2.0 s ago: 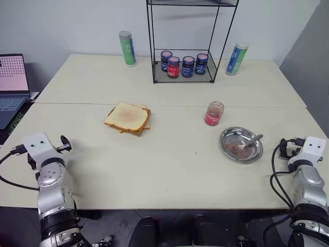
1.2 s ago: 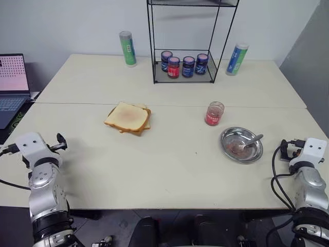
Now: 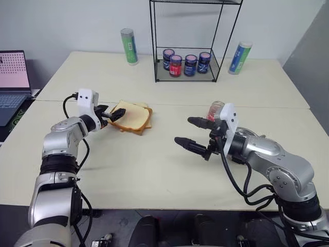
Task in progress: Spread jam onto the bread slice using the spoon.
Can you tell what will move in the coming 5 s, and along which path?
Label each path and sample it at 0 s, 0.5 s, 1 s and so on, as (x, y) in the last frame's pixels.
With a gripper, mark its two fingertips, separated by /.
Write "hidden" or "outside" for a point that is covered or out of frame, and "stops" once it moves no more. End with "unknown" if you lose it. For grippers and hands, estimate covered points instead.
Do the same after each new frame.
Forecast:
white bread slice: (129, 116) (133, 117) (136, 115) (140, 112) (143, 109) (185, 148) (193, 155) (189, 148) stops
left gripper: (108, 107)/(125, 110) (122, 114)/(131, 115) (129, 112)/(133, 110) (134, 106)/(137, 104) (138, 99)/(140, 98) (182, 133)/(185, 131) (190, 136)/(192, 136) (185, 127)/(186, 132) (181, 109)/(186, 126) (193, 132)/(198, 156) (195, 128)/(202, 152)
right gripper: (174, 139)/(187, 119) (174, 140)/(187, 120) (177, 138)/(191, 119) (181, 135)/(195, 117) (184, 133)/(199, 115) (214, 162)/(229, 143) (218, 168)/(235, 150) (217, 165)/(234, 148) (240, 143)/(260, 136) (258, 135)/(257, 130) (258, 136)/(254, 128)

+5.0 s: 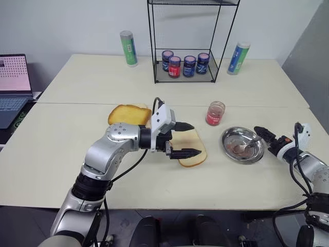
metal spoon: (246, 144) (248, 144) (251, 143) (250, 113) (232, 98) (222, 94) (214, 107) (216, 107) (217, 104) (221, 102) (228, 96)
left gripper: (195, 128)/(202, 152) (194, 126)/(201, 150) (193, 125)/(200, 149) (185, 117)/(194, 138) (186, 108)/(199, 126) (185, 104)/(199, 122) (184, 104)/(198, 121) (184, 104)/(198, 121) (184, 103)/(199, 121) stops
right gripper: (258, 136)/(254, 128) (260, 134)/(256, 126) (263, 132)/(260, 125) (264, 98)/(262, 92) (239, 82)/(237, 75) (225, 79)/(223, 72) (215, 94)/(212, 90) (222, 96)/(220, 91) (226, 92)/(225, 86) (233, 91)/(232, 85) (245, 87)/(244, 82)

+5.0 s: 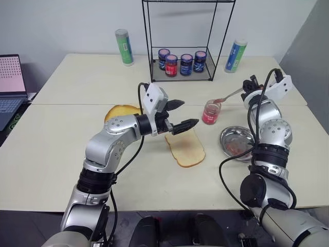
metal spoon: (228, 96) (227, 83) (195, 100) (190, 119) (189, 122) (192, 124) (197, 132) (199, 136) (197, 138) (188, 135) (195, 145)
left gripper: (185, 102)/(199, 120) (181, 105)/(194, 123) (159, 130)/(171, 150) (156, 134)/(169, 153) (155, 137)/(168, 155) (155, 136)/(169, 155) (158, 135)/(170, 154) (160, 133)/(172, 153) stops
right gripper: (245, 87)/(244, 82) (246, 75)/(246, 67) (204, 81)/(201, 73) (190, 103)/(186, 97) (188, 107)/(184, 100) (196, 109)/(193, 101) (204, 118)/(202, 111) (210, 123)/(208, 116) (208, 125)/(205, 118) (198, 123)/(195, 117) (205, 132)/(201, 125)

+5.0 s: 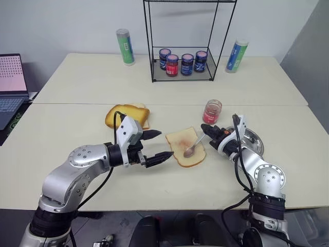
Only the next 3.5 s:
metal spoon: (195, 145) (191, 135) (197, 136) (233, 125) (257, 135) (252, 138) stops
left gripper: (162, 132)/(174, 152) (162, 132)/(174, 152) (162, 132)/(174, 152) (184, 130)/(192, 154) (205, 130)/(209, 157) (207, 130)/(211, 156) (197, 127)/(203, 152) (155, 115)/(164, 135)
right gripper: (205, 132)/(201, 125) (201, 123)/(198, 117) (207, 122)/(203, 115) (247, 112)/(245, 104) (272, 125)/(270, 117) (268, 132)/(265, 120) (266, 129)/(266, 112) (243, 114)/(261, 103)

